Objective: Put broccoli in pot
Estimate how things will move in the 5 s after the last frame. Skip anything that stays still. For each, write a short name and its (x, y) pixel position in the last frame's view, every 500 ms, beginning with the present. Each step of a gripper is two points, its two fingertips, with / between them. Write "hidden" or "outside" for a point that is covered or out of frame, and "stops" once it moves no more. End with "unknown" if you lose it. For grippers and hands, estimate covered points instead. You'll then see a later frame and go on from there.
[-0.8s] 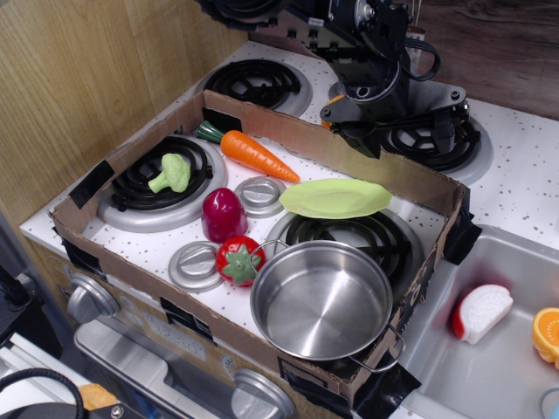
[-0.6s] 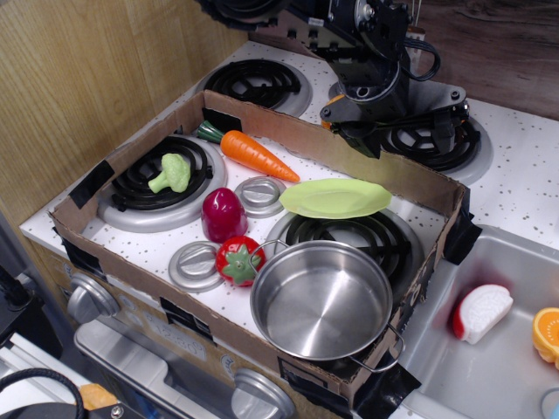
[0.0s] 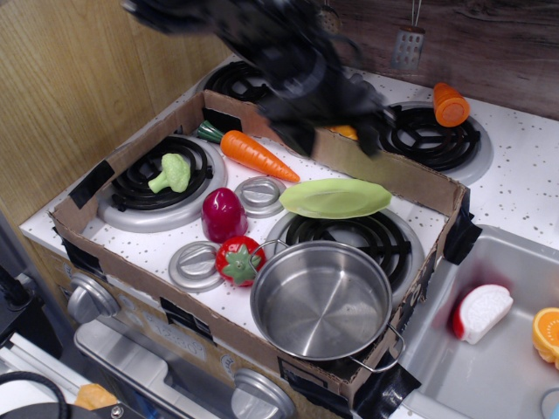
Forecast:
light green toy broccoli: (172, 174) (172, 174) (172, 174) (172, 174) (172, 174) (175, 172) (179, 161) (184, 135) (204, 113) (276, 135) (321, 158)
black robot gripper: (307, 156)/(371, 155) (232, 137)/(295, 138) (157, 127)/(219, 129) (151, 147)/(213, 140) (152, 169)/(211, 155) (152, 173)/(213, 159) (157, 161)/(213, 151) (170, 128)/(209, 124) (193, 102)/(222, 101) (263, 125)/(294, 119) (305, 148)/(337, 140)

